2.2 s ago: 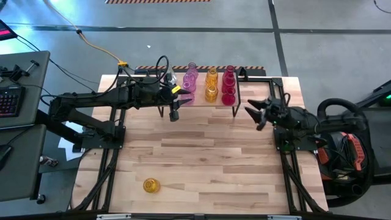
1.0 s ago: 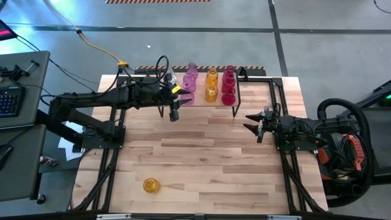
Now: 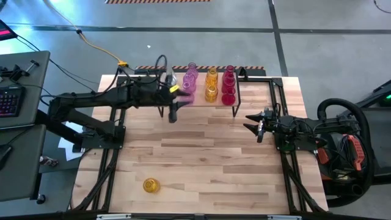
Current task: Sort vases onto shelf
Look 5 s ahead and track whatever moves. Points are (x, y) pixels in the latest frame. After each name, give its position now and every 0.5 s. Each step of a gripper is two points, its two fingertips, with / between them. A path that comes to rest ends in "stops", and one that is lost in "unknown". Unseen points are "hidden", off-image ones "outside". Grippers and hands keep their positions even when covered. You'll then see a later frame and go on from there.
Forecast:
amber glass vase: (152, 185) (152, 185) (152, 185) (152, 185) (152, 185) (152, 185) (152, 185) (152, 185) (152, 183) (153, 182) (163, 171)
robot's left gripper: (192, 94)/(193, 100) (172, 122)/(173, 127) (157, 143)/(158, 148) (155, 156)/(156, 161) (146, 168)/(146, 173) (148, 177)/(148, 183) (149, 179)/(149, 184) (150, 181)/(150, 184) (150, 182)/(150, 183) (152, 179)/(152, 180) (157, 169)/(157, 170)

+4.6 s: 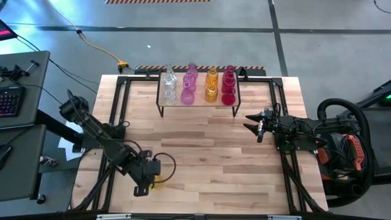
amber glass vase: (153, 182) (165, 169) (176, 157) (181, 149) (188, 146) (192, 144) stops
robot's left gripper: (152, 178)/(152, 179) (159, 166)/(159, 167) (170, 151)/(171, 152) (176, 143)/(176, 144) (180, 140)/(181, 141) (184, 137)/(184, 138) (184, 137)/(184, 138) (184, 137)/(184, 138) (184, 136)/(185, 137) (185, 135)/(185, 136) (187, 133)/(187, 134)
robot's right gripper: (243, 124)/(245, 117) (243, 124)/(245, 117) (243, 124)/(245, 117) (243, 122)/(245, 118) (245, 117)/(246, 113) (246, 115)/(244, 110) (228, 119)/(227, 111) (201, 132)/(201, 123) (186, 142)/(186, 132) (183, 143)/(183, 133) (183, 142)/(183, 133)

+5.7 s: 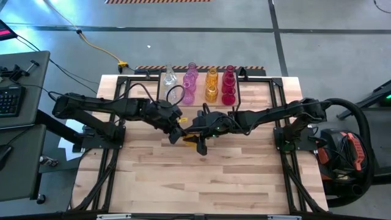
amber glass vase: (193, 141) (193, 141) (193, 139) (192, 138) (191, 138) (197, 132) (202, 125) (207, 119) (209, 116) (210, 113) (213, 110)
robot's left gripper: (187, 132)/(187, 133) (187, 132)/(188, 134) (187, 131)/(188, 133) (187, 126)/(188, 128) (185, 127)/(186, 129) (183, 128)/(184, 129) (183, 128)/(184, 130) (183, 128)/(184, 129) (183, 126)/(184, 128) (184, 122)/(185, 124) (184, 122)/(185, 123)
robot's right gripper: (183, 140)/(183, 135) (183, 141)/(184, 135) (185, 139)/(185, 133) (185, 136)/(185, 130) (185, 136)/(186, 131) (188, 136)/(189, 133) (192, 135)/(193, 132) (205, 111)/(206, 108) (220, 102)/(221, 99) (218, 110)/(219, 107) (213, 108)/(214, 105)

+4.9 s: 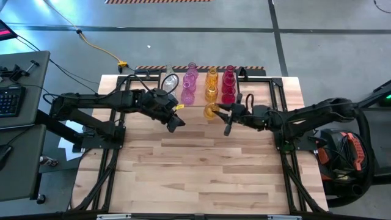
amber glass vase: (211, 111) (216, 109) (213, 110) (213, 108) (212, 104) (212, 101) (212, 100) stops
robot's left gripper: (184, 122)/(185, 124) (185, 112)/(186, 113) (185, 112)/(187, 113) (184, 111)/(186, 113) (184, 110)/(185, 111) (166, 102)/(167, 104) (144, 103)/(145, 105) (144, 108)/(144, 110) (150, 112)/(150, 114) stops
robot's right gripper: (212, 109)/(213, 106) (219, 106)/(221, 103) (210, 107)/(213, 105) (212, 104)/(215, 102) (212, 99)/(215, 98) (211, 96)/(214, 94) stops

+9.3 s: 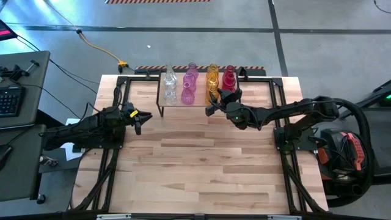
robot's right gripper: (209, 92)/(215, 89) (208, 92)/(215, 88) (208, 92)/(216, 88) (208, 92)/(216, 87) (207, 92)/(216, 87) (208, 91)/(217, 86) (211, 91)/(220, 86) (211, 107)/(220, 100) (210, 108)/(219, 103) (210, 103)/(219, 99) (209, 102)/(218, 98)

